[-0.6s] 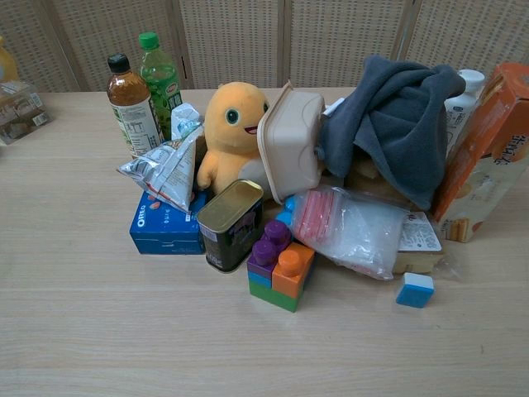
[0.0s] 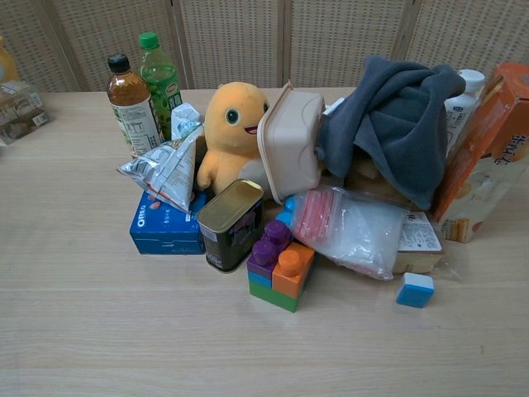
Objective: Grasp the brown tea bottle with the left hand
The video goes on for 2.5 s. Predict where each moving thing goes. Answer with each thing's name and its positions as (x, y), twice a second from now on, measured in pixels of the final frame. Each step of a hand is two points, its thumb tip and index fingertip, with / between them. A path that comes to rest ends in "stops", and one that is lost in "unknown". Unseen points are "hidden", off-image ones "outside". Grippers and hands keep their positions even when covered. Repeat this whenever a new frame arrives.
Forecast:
brown tea bottle: (135, 112) (135, 112) (135, 112) (135, 112) (130, 104) (120, 50)
left robot hand: outside (94, 113)/(77, 39) (130, 125)/(111, 58) (145, 123)/(130, 70) (148, 106)/(128, 65) (127, 36)/(106, 13)

